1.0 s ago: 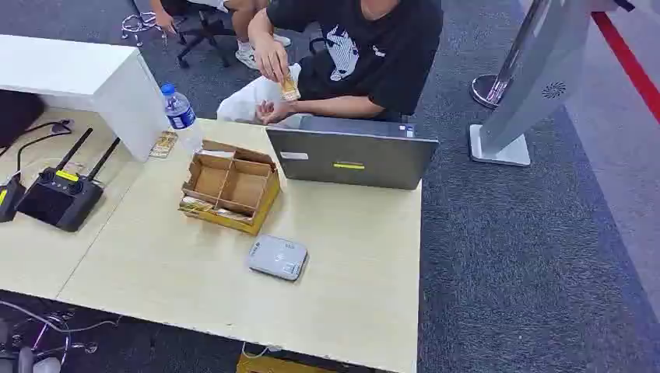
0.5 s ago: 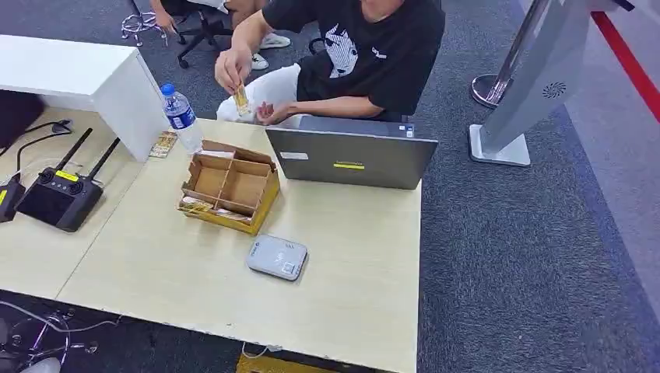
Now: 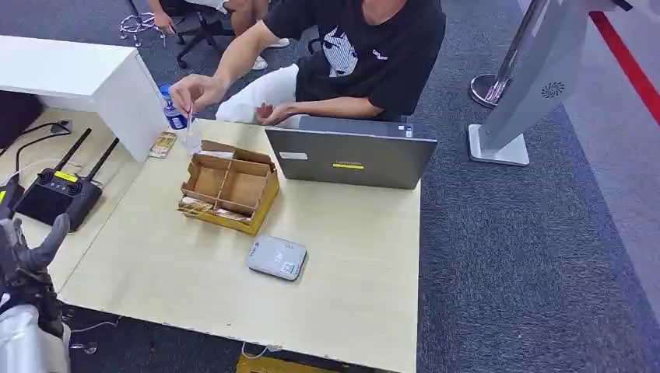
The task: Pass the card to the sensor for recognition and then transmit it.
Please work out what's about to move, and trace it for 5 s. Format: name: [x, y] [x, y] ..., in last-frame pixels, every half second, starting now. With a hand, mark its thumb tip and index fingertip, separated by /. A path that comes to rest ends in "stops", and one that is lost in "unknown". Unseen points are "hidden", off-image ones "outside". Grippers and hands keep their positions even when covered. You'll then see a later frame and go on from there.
gold printed card: [190, 120] [165, 123] [188, 128] [219, 148] [270, 210] [288, 254] [281, 251] [276, 229] [229, 151] [203, 122] [252, 127]
robot hand: [64, 218]/[17, 219] [130, 158]/[92, 117] [168, 134]/[164, 101] [210, 155]/[210, 134] [264, 217]/[269, 202] [285, 259]/[293, 245] [278, 255]/[288, 243] [272, 234]/[284, 225] [222, 165]/[229, 141] [201, 134]/[202, 111] [223, 181]/[224, 134]
human hand on the left: [194, 110]/[188, 111] [174, 116]/[166, 114] [198, 114]/[190, 113] [240, 99]/[233, 102] [268, 98]/[261, 102] [266, 94]/[258, 97] [267, 95]/[259, 99] [268, 96]/[260, 100] [264, 89]/[253, 95] [206, 113]/[180, 98] [255, 116]/[244, 118]
human hand on the right: [261, 122]/[256, 112] [260, 122]/[255, 113] [260, 121]/[255, 113] [260, 120]/[257, 112] [258, 113]/[256, 110] [256, 103]/[255, 108] [257, 106]/[257, 111] [259, 107]/[259, 111] [256, 112]/[258, 104] stops

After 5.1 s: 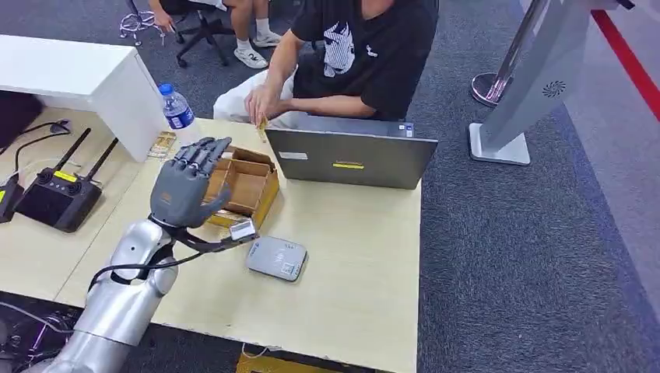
gold printed card: [262, 128] [264, 144] stops
robot hand: [227, 191]/[229, 139] [242, 249]/[258, 200] [234, 246]/[247, 197] [227, 238]/[237, 188] [226, 239]/[235, 189] [225, 239]/[233, 190] [218, 182]/[224, 146] [210, 125]/[214, 103] [171, 124]/[141, 98] [110, 161]/[25, 119] outside
human hand on the left: [265, 116]/[257, 123] [276, 107]/[265, 111] outside outside outside outside outside [231, 106]/[192, 76] [244, 115]/[213, 98] [266, 129]/[248, 134] [249, 128]/[231, 127]

